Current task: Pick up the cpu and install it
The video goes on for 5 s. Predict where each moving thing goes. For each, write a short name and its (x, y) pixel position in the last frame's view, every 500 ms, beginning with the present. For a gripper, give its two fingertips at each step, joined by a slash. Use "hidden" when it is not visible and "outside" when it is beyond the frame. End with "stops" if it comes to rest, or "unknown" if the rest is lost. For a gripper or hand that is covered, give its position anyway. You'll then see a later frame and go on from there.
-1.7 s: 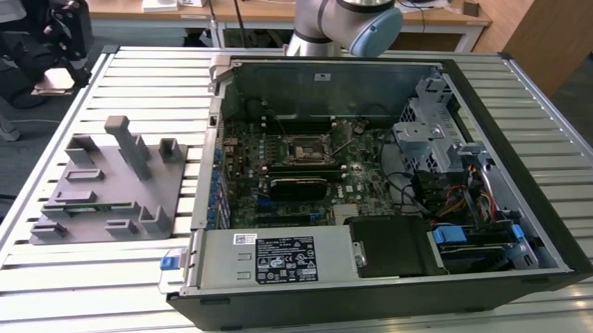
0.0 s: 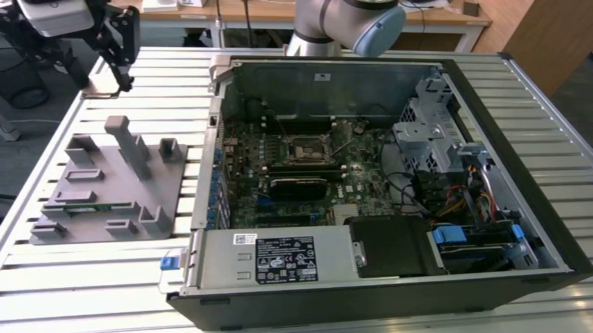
square silver CPU: (101, 87) (112, 88) (123, 89) (134, 91) (146, 93) (157, 94) (169, 96) (181, 98) (195, 99) (209, 101) (225, 103)
gripper: (127, 96)/(91, 95) (138, 96)/(103, 96) (150, 98)/(115, 97) (160, 100)/(125, 99) (169, 102)/(135, 102) (177, 104)/(144, 103) (188, 105)/(155, 105) (202, 106)/(169, 106) (217, 108)/(185, 108) (230, 110)/(199, 109) (243, 111)/(212, 111)

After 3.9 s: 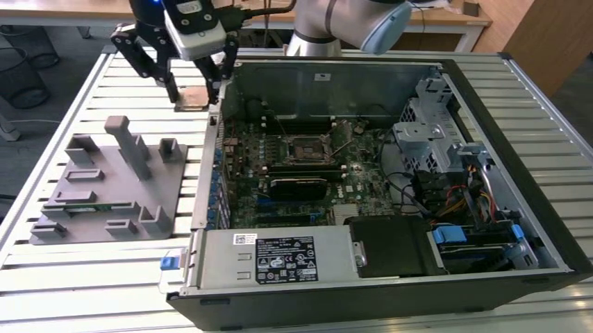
square silver CPU: (192, 99) (206, 101) (222, 103) (235, 104) (249, 104) (261, 103) (265, 103) (269, 102) (273, 101) (278, 100) (285, 99)
gripper: (214, 108)/(182, 107) (228, 109)/(196, 109) (240, 111)/(209, 110) (254, 112)/(223, 111) (268, 111)/(237, 111) (281, 111)/(251, 110) (283, 111)/(253, 110) (285, 110)/(256, 110) (287, 110)/(258, 109) (292, 106)/(263, 106) (300, 104)/(272, 104)

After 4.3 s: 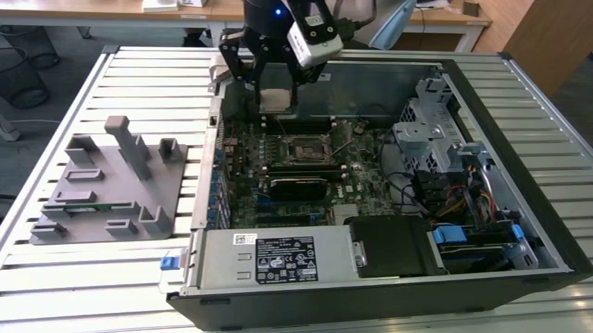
square silver CPU: (275, 101) (282, 100) (290, 98) (297, 97) (304, 96) stops
gripper: (290, 108)/(260, 107) (296, 105)/(268, 104) (307, 104)/(279, 103) (315, 103)/(288, 102) (318, 102)/(291, 101) stops

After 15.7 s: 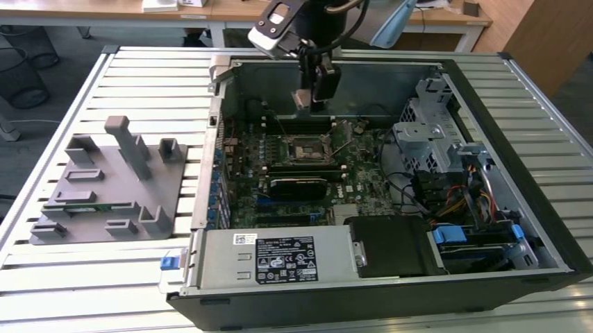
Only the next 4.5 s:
square silver CPU: (307, 99) (307, 100) (307, 101) (307, 102) (307, 104) (307, 106) (307, 108) (308, 111) (309, 113) (309, 116)
gripper: (315, 115)/(307, 97) (314, 116)/(308, 98) (313, 117)/(309, 99) (312, 117)/(308, 99) (311, 119)/(307, 102) (311, 123)/(307, 105) (311, 124)/(307, 107) (312, 127)/(308, 109) (314, 129)/(310, 112) (314, 132)/(310, 115)

